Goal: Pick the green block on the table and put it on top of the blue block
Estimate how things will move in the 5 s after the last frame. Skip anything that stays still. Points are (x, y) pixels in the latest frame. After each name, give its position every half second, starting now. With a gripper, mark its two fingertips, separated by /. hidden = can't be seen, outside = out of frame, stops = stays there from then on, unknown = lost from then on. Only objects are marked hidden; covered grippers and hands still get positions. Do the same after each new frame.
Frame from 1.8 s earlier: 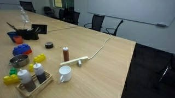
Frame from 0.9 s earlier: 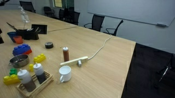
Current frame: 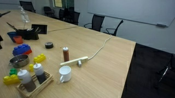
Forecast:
black robot gripper: outside outside outside outside outside (4, 66)/(0, 70) (5, 68)/(0, 72) (9, 68)/(0, 72) (15, 68)/(1, 72) (21, 68)/(3, 72) (21, 68)/(5, 72)

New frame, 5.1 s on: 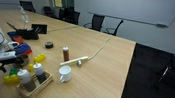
green toy block: (13, 72) (14, 72) (16, 70) (12, 62) (8, 54) (14, 51) (20, 48) (23, 46) (23, 46) (23, 45) (23, 44)
black robot gripper: (21, 68)/(5, 72) (19, 70)/(10, 72) (18, 68)/(12, 69) (14, 60)/(8, 61) (10, 52)/(5, 53) (16, 49)/(11, 50) (22, 46)/(17, 46) (25, 44)/(21, 45) (25, 45)/(21, 45) (25, 44)/(20, 44) (25, 43)/(21, 43)

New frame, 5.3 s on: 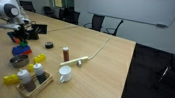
green toy block: (24, 44) (27, 42) (27, 42) (27, 42) (27, 42) (26, 43) (25, 44) (24, 45) (23, 46) (26, 46) (30, 46)
blue and red block stack: (22, 51) (22, 51) (22, 51) (22, 51) (22, 51) (22, 51) (22, 51) (21, 51) (20, 51) (23, 51) (27, 51)
black robot gripper: (26, 42)/(22, 42) (28, 41)/(24, 40) (28, 40)/(24, 40) (28, 40)/(24, 40) (29, 41)/(24, 40) (28, 42)/(24, 41) (27, 43)/(23, 42) (25, 44)/(22, 42) (25, 45)/(21, 43) (27, 45)/(24, 44) (32, 45)/(29, 44)

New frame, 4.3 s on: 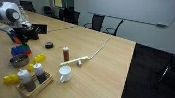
green toy block: (24, 46) (29, 46) (33, 46) (35, 46) stops
blue and red block stack: (21, 51) (26, 51) (31, 51) (32, 50) stops
black robot gripper: (26, 45)/(23, 44) (30, 45)/(27, 44) (35, 45)/(32, 44) (37, 45)/(32, 42) (38, 45)/(31, 41) (38, 44)/(30, 41) (33, 46)/(27, 42) (29, 48)/(23, 44) stops

